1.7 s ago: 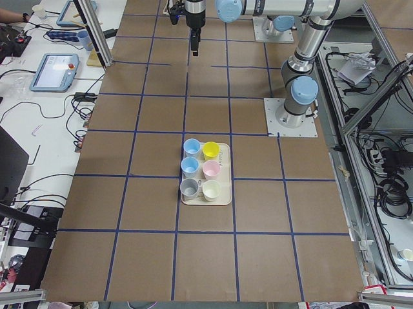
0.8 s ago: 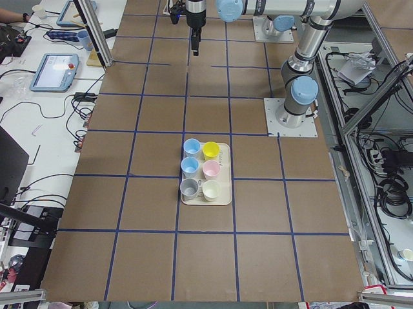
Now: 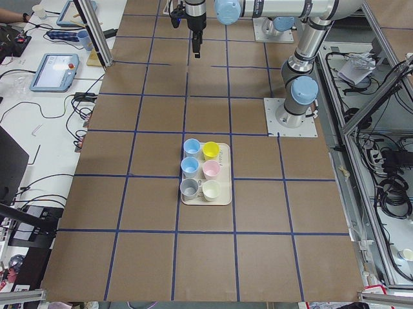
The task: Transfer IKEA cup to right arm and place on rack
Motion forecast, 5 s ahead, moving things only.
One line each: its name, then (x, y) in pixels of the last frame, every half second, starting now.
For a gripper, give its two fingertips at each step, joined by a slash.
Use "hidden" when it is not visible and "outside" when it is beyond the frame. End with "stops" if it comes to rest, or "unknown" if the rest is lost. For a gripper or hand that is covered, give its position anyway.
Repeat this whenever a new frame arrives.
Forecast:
robot's left gripper: (198, 60)/(200, 47) (194, 67)/(197, 53) (190, 78)/(196, 64) (186, 100)/(194, 85) (181, 126)/(192, 112) (178, 144)/(190, 132) (177, 153)/(189, 142) (178, 156)/(189, 145) (179, 157)/(190, 147) (181, 159)/(191, 148) (184, 157)/(190, 152)

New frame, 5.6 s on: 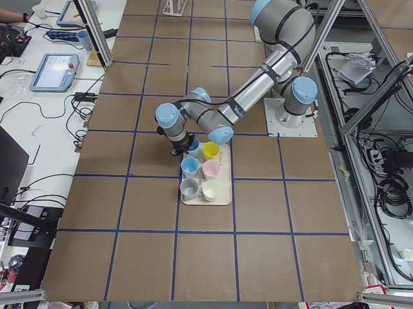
light blue cup: (192, 146) (183, 122) hidden hidden hidden hidden hidden hidden hidden hidden hidden
robot's left gripper: (187, 152)/(188, 152) (180, 136)/(181, 135) (172, 94)/(173, 94) (176, 50)/(176, 49) (179, 17)/(179, 17) outside outside outside outside stops

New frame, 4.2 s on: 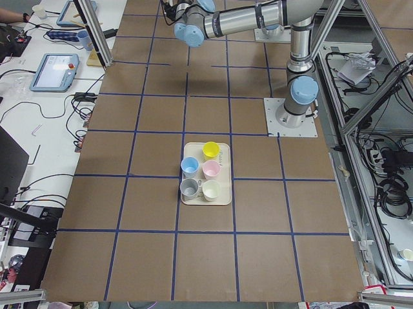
robot's left gripper: outside outside outside outside outside outside (185, 9)/outside (186, 40)/(177, 22) (185, 65)/(180, 48) (188, 71)/(185, 57) (197, 63)/(195, 50)

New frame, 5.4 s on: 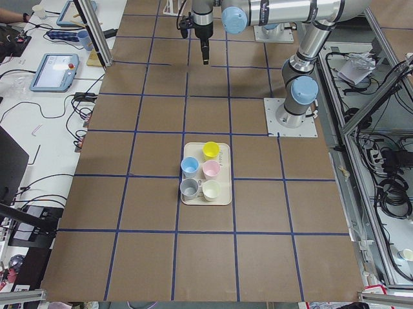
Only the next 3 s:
robot's left gripper: (206, 65)/(204, 52) (211, 64)/(210, 52) (206, 62)/(206, 49) (198, 64)/(197, 50) stops

